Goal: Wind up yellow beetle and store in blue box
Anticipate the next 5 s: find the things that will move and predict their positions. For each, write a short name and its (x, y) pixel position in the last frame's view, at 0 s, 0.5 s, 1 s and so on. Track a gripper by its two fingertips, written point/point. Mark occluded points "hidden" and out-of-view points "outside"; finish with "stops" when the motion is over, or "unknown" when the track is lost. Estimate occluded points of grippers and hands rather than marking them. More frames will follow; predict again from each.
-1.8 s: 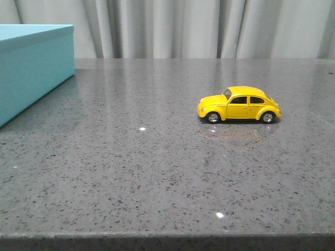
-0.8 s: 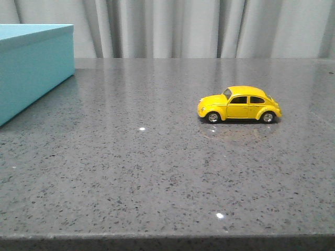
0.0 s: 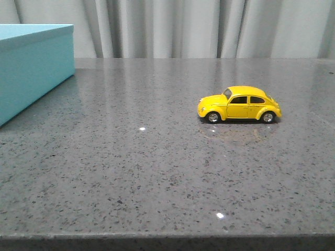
yellow toy beetle car: (240, 106) (240, 106) (240, 106) (240, 106) (240, 106) (240, 106) (240, 106) (236, 106) (232, 106) (248, 105) (284, 104)
right gripper: outside outside outside outside (283, 0)/(311, 24) (258, 38)/(291, 44) (238, 70)/(276, 72) (225, 83)/(266, 86) (219, 92)/(261, 95) (236, 96)/(278, 96) (271, 95)/(314, 93)

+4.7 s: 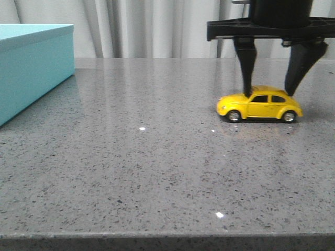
yellow toy beetle car: (260, 105) (282, 103) (238, 102) (138, 99) (76, 98) (71, 98) (71, 98) (71, 98) (71, 98) (72, 98) (75, 89)
left gripper: outside outside outside outside outside outside (67, 20)/(66, 5) (78, 67)/(81, 52) (79, 98)/(84, 82) (79, 95)/(84, 84) (82, 86)/(86, 74)
right gripper: (248, 97)/(289, 96) (271, 66)/(315, 65) (271, 22)/(317, 23) outside outside outside outside outside outside outside outside

